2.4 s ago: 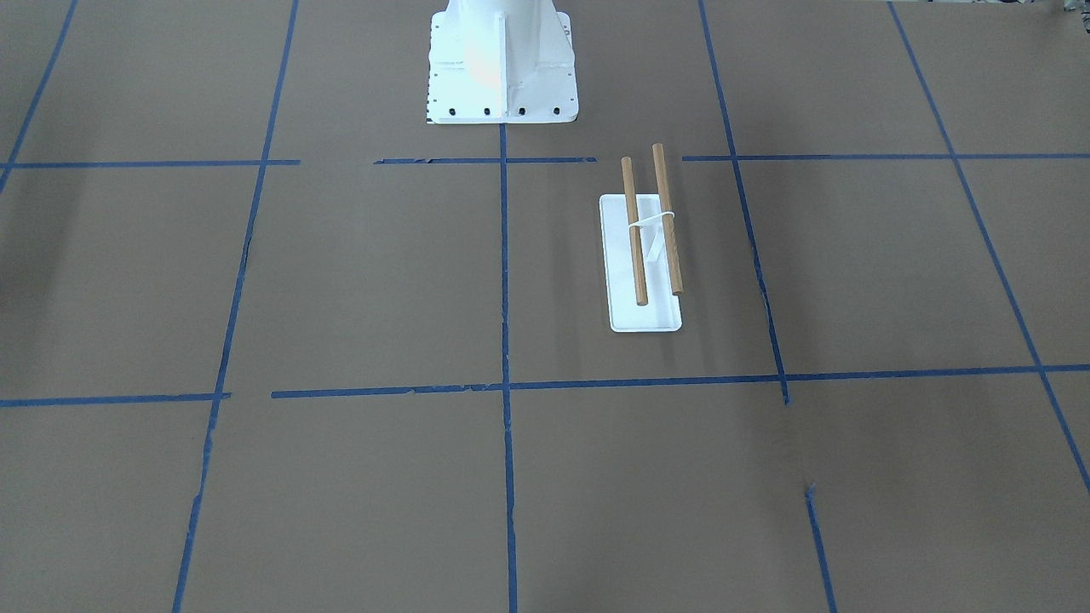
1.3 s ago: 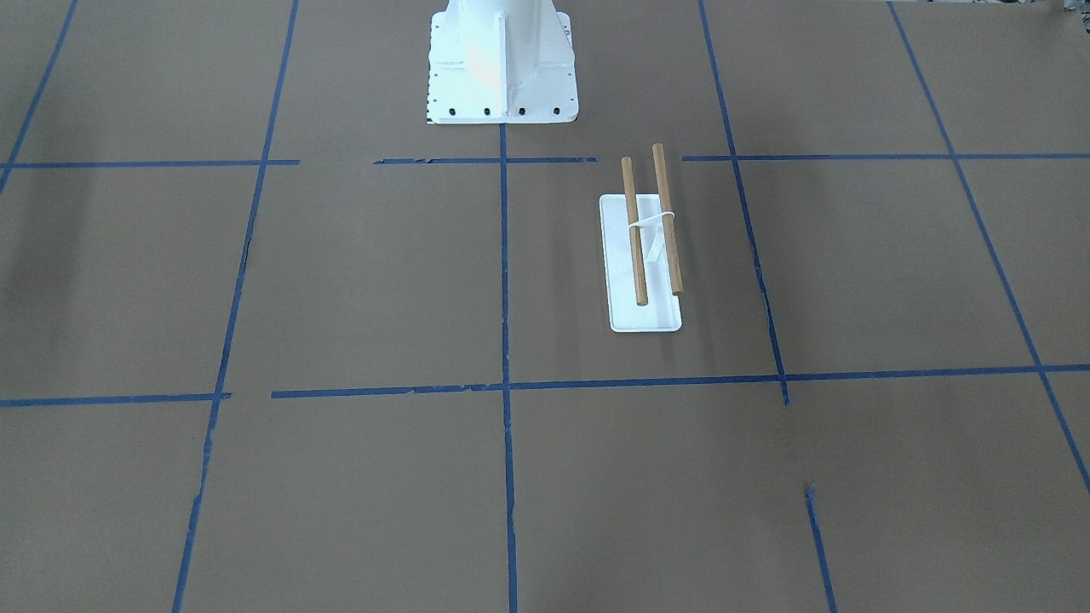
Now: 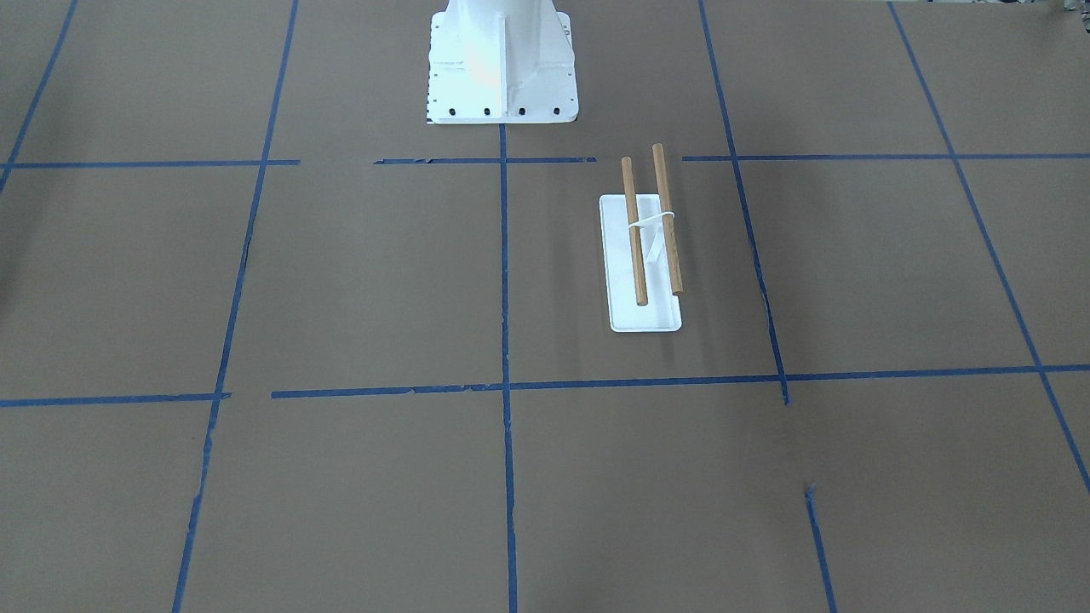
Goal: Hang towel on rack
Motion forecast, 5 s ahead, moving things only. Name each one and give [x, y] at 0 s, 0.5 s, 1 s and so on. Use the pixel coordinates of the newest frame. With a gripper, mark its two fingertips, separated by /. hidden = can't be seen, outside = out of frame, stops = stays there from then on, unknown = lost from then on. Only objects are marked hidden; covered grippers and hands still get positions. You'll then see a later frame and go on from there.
purple towel: hidden hidden hidden hidden hidden hidden [39, 383] [131, 344] [213, 309] [275, 281] [324, 257]
robot's left gripper: outside outside outside outside outside outside outside/[1064, 220] [977, 267]/[914, 238] [781, 246]/[725, 235] [657, 237]/[597, 243] [592, 251]/[531, 269]
robot's right gripper: outside outside outside outside outside outside outside outside [145, 234]/[144, 235] [257, 213]/[257, 213] [341, 179]/[341, 179]

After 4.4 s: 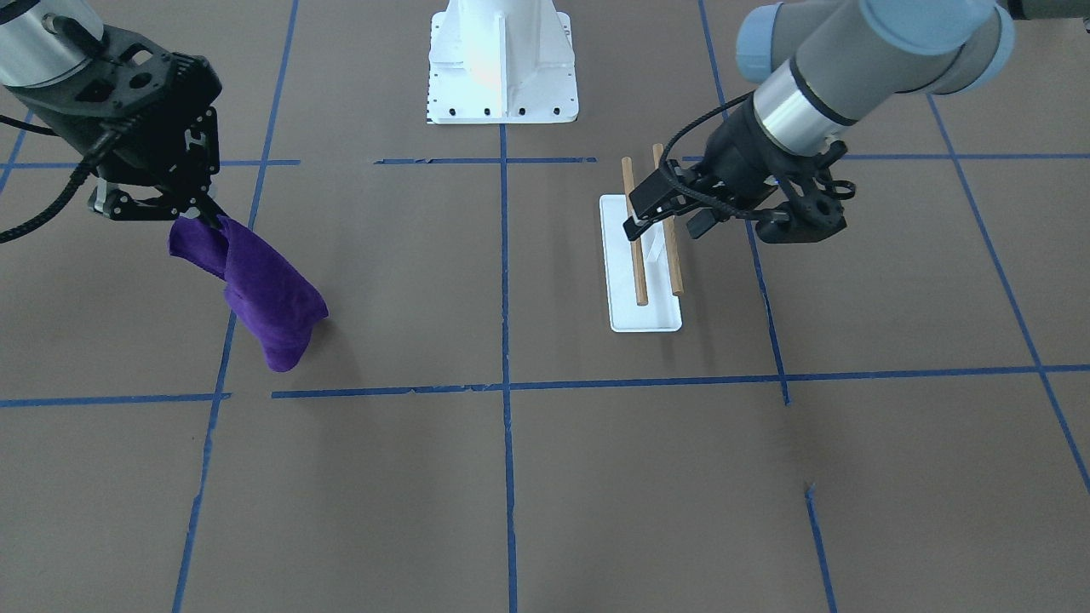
purple towel: [261, 288] [309, 264] [358, 240] [406, 217] [418, 208] [426, 202] [440, 209] [457, 223] [474, 238] [548, 244] [603, 249]
robot's left gripper: [687, 235]/[628, 236] [608, 250]/[547, 266] [548, 241]/[491, 263] [511, 223]/[459, 248] [489, 207]/[441, 230] [466, 212]/[448, 220] [461, 217]/[460, 218] [467, 218]/[465, 218] [488, 219]/[486, 220] [564, 222]/[563, 223] [643, 225]/[642, 225]
robot's right gripper: [229, 221]/[228, 221] [319, 189]/[319, 190] [382, 163]/[381, 164] [412, 149]/[411, 149] [421, 142]/[421, 143] [425, 138]/[425, 138] [424, 139]/[423, 140] [419, 153]/[414, 159] [396, 145]/[345, 195] [300, 197]/[236, 245] [148, 261]/[74, 311]

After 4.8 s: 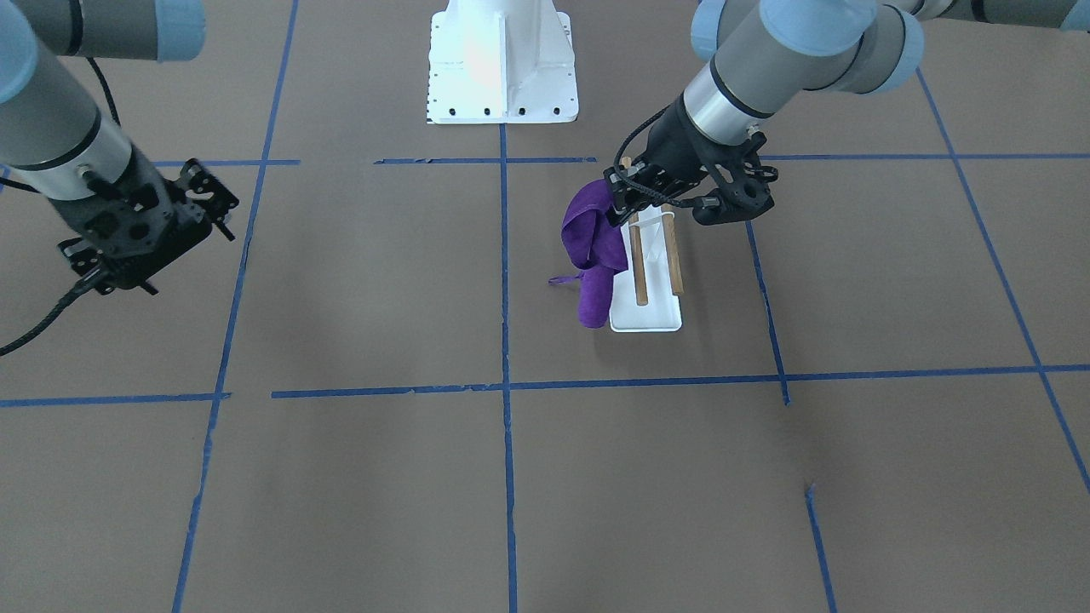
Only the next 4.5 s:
purple towel: [593, 247] [615, 251] [637, 256] [659, 260] stops
robot's left gripper: [613, 223]/[611, 223] [676, 226]/[675, 226] [730, 235]/[729, 235] [748, 246]/[736, 246] [778, 245]/[727, 243] [870, 261]/[805, 249] [1058, 269]/[982, 249] outside outside outside
robot's right gripper: [223, 239]/[154, 288] [68, 269]/outside outside outside outside outside outside stops

